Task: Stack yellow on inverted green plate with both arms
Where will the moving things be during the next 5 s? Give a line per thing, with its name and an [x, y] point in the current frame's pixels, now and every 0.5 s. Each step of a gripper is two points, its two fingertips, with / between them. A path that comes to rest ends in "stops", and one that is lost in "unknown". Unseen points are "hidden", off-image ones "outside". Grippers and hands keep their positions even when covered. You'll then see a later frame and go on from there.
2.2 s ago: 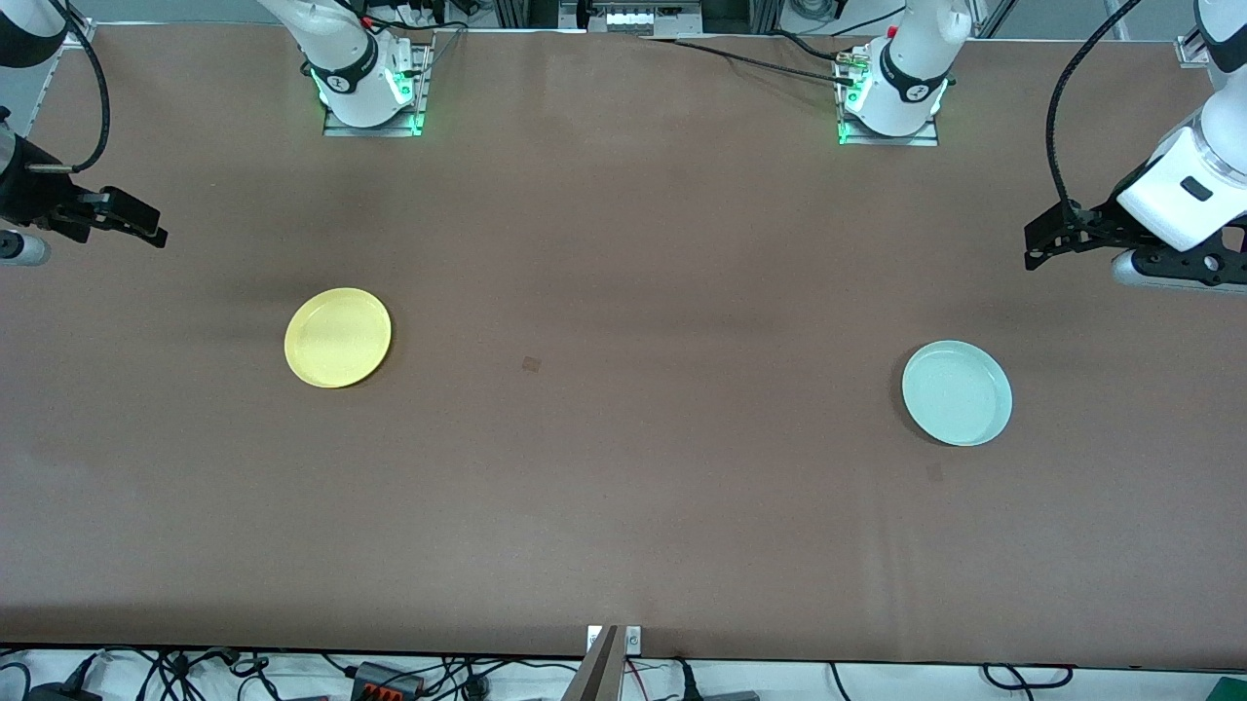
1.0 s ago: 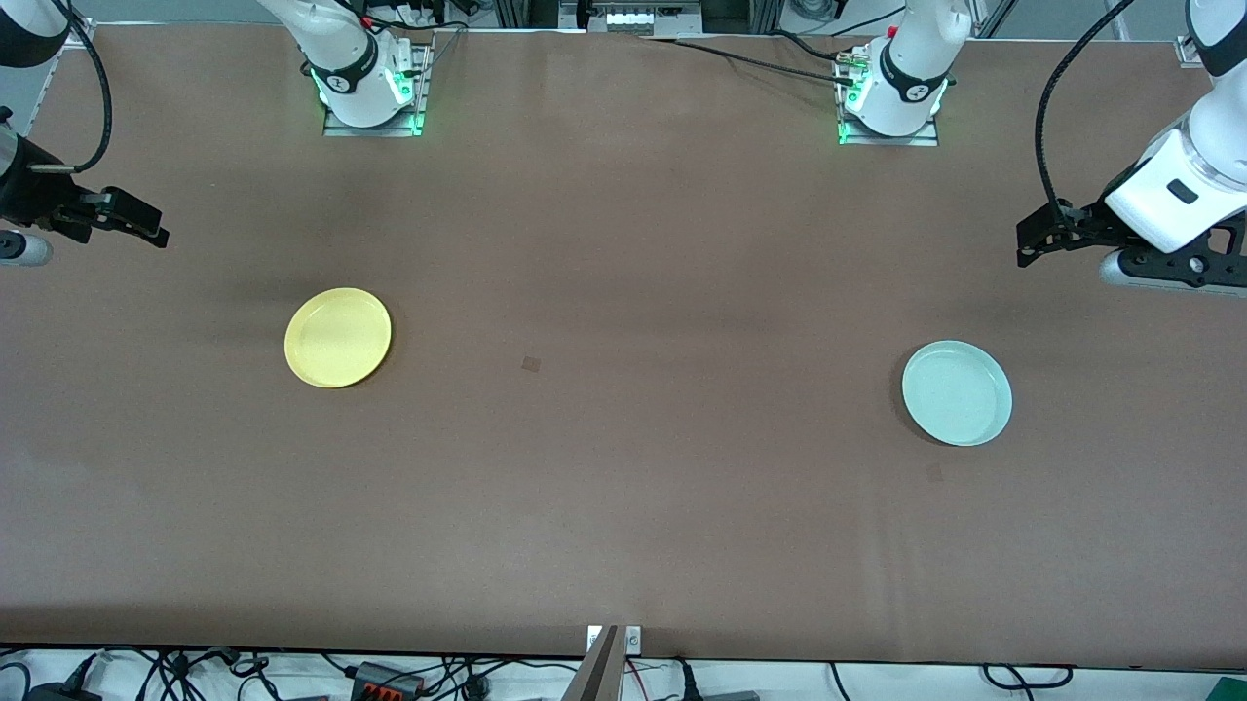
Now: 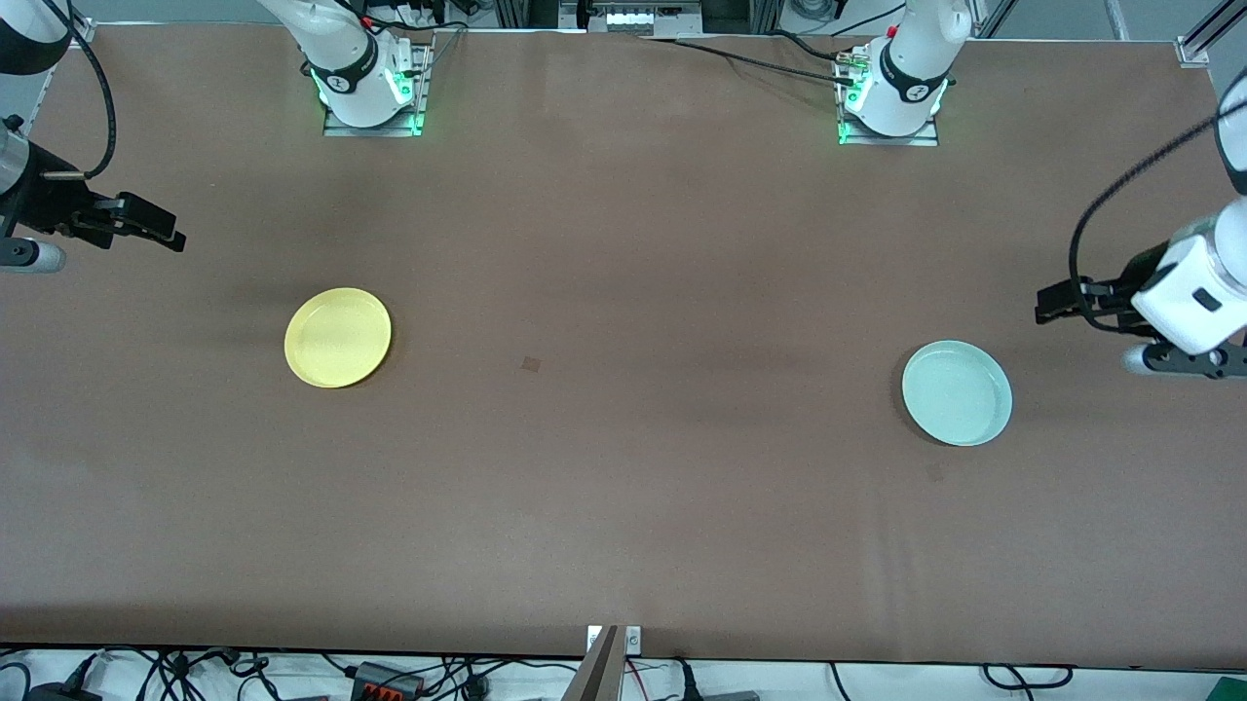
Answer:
pale green plate: [957, 393] [957, 393] [957, 393] [957, 393] [957, 393] [958, 392] [974, 398] [970, 392] [959, 382] [907, 373] [829, 353]
robot's left gripper: [1039, 315]/[1115, 318] [1075, 335]/[1141, 336] [1050, 360]/[1099, 367] [1013, 389]/[1054, 400] [995, 395]/[1015, 402] [1003, 401]/[1004, 401] [1022, 413]/[1023, 414] [1034, 396]/[1035, 396] [1023, 389]/[1025, 389] [964, 370]/[966, 370] [865, 339]/[867, 339]
robot's right gripper: [112, 245]/[179, 248] [114, 246]/[181, 249] [135, 258]/[198, 260] [168, 278]/[229, 279] [194, 302]/[250, 305] [216, 313]/[267, 319] [230, 313]/[280, 319] [245, 313]/[293, 318] [260, 319]/[305, 324] [276, 321]/[309, 324] [282, 321]/[305, 323]

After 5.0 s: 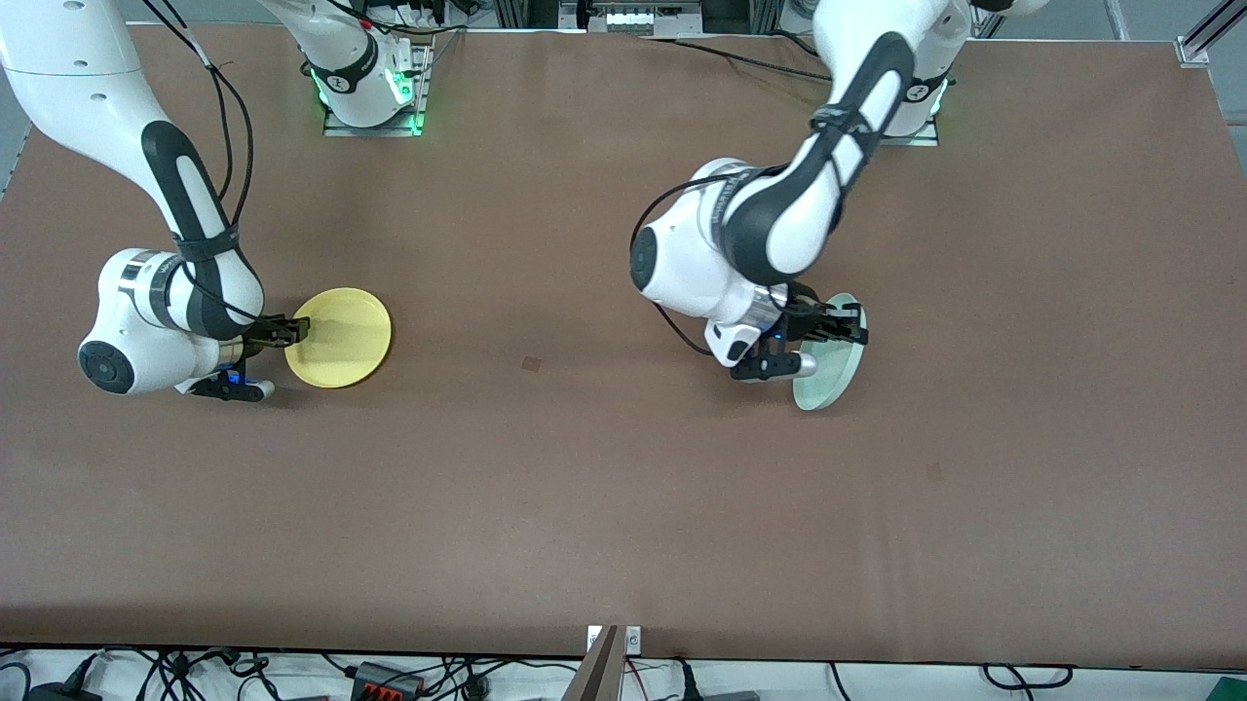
yellow plate: [337, 337] [340, 334] [341, 334] [333, 342] [321, 347] [308, 349] [303, 353] [315, 356] [385, 357] [510, 365] [616, 373]
pale green plate: [828, 352] [806, 352] [784, 349] [767, 346] [753, 346] [737, 349] [712, 358] [680, 372] stops
robot's left gripper: [865, 339]/[866, 338] [827, 331]/[828, 330] [810, 328]/[811, 328] [783, 321]/[785, 320] [761, 324]/[771, 317] [687, 339]/[735, 326] [644, 355]/[699, 341] [663, 363]/[721, 346] [806, 372]/[872, 367] [940, 362]/[1016, 369] [1012, 315]/[1095, 330]
robot's right gripper: [282, 321]/[305, 323] [293, 321]/[297, 321] [293, 322]/[294, 322] [275, 328]/[276, 328] [262, 335]/[263, 335] [247, 333]/[248, 333] [241, 336]/[243, 337] [252, 340]/[254, 341] [317, 344]/[319, 344] [455, 345]/[457, 345] [567, 348]/[568, 348]

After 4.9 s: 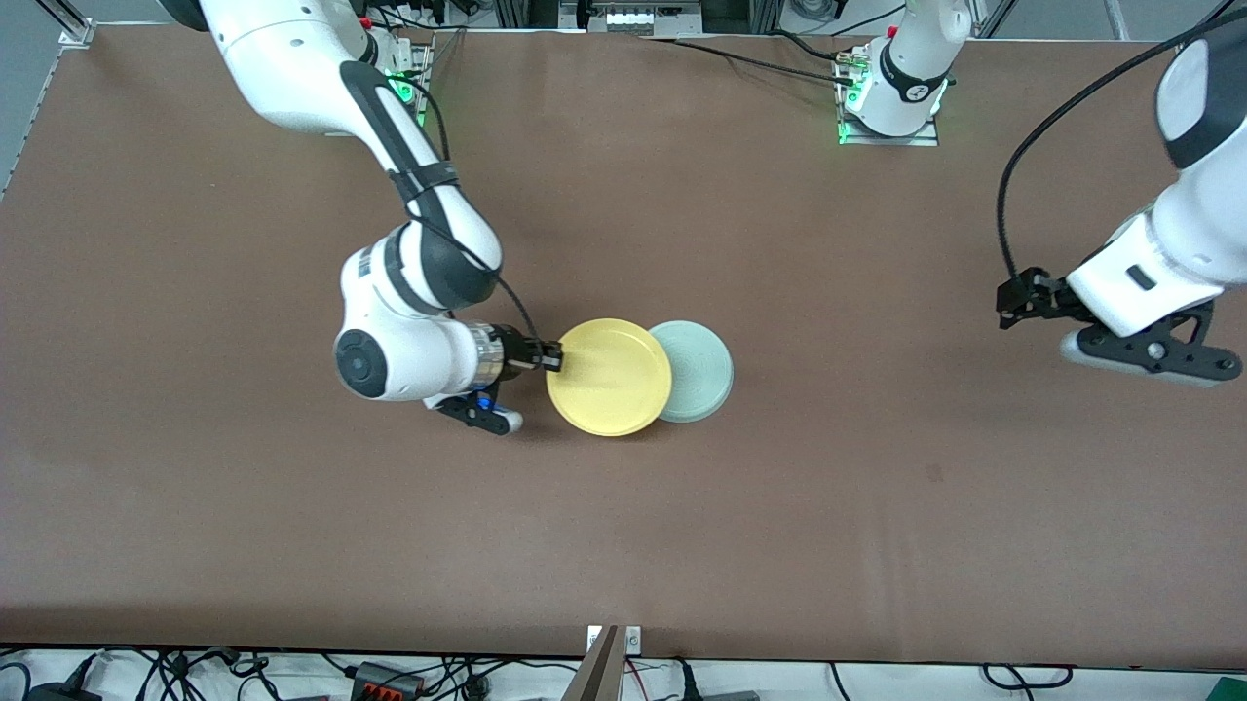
yellow plate: [608, 376] [662, 360] [674, 370] [682, 364] stops
robot's left gripper: [1006, 321]/[1088, 336] [1023, 272]/[1102, 287] [1027, 273]/[1106, 288] [1028, 273]/[1106, 288] [1028, 273]/[1106, 288] [1027, 273]/[1105, 288] [1026, 273]/[1104, 288] [1025, 271]/[1103, 287] stops
robot's right gripper: [557, 349]/[558, 349] [609, 332]/[611, 332] [623, 342]/[625, 343] [633, 335]/[634, 335] [629, 334]/[637, 337] [600, 345]/[641, 357] [502, 367]/[556, 375] [394, 375]/[452, 384] [307, 383]/[366, 400] [171, 377]/[233, 396] [58, 335]/[128, 354]

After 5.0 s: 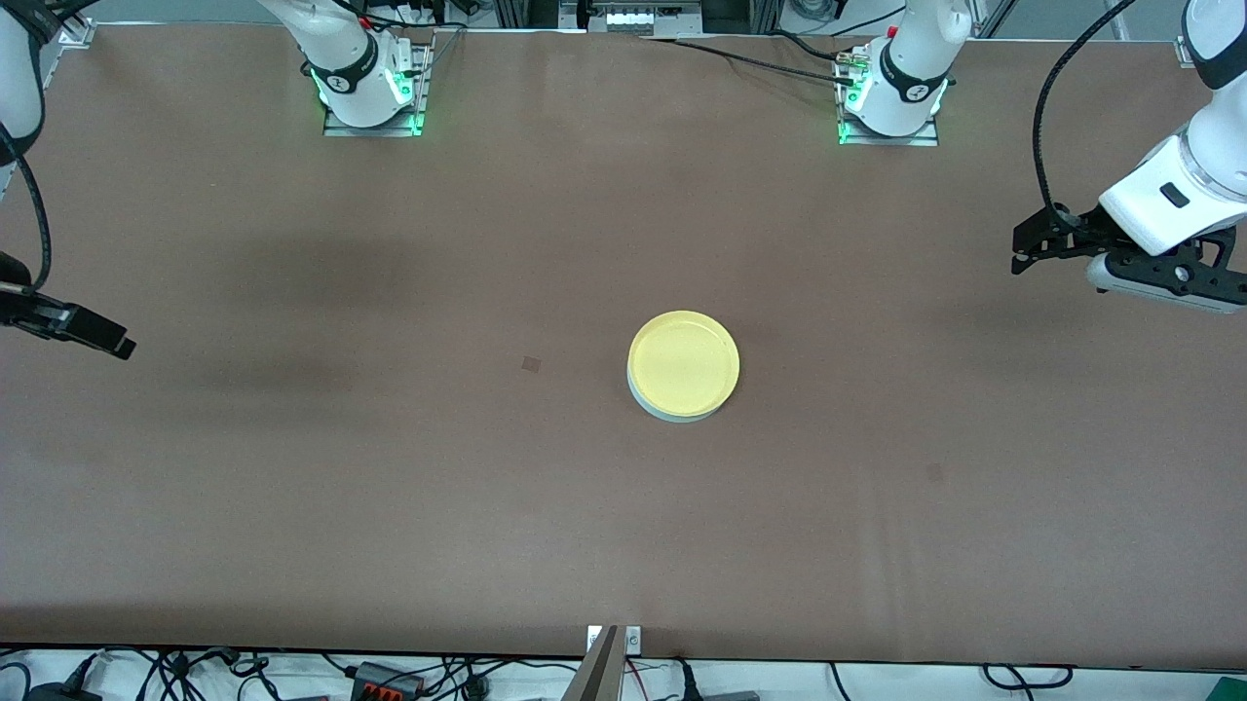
robot's right gripper: [57, 335]/[127, 353] [2, 312]/[82, 324] [32, 283]/[109, 293] [55, 260]/[131, 266] [58, 253]/[132, 260] [71, 246]/[144, 252] [79, 234]/[153, 239] stops

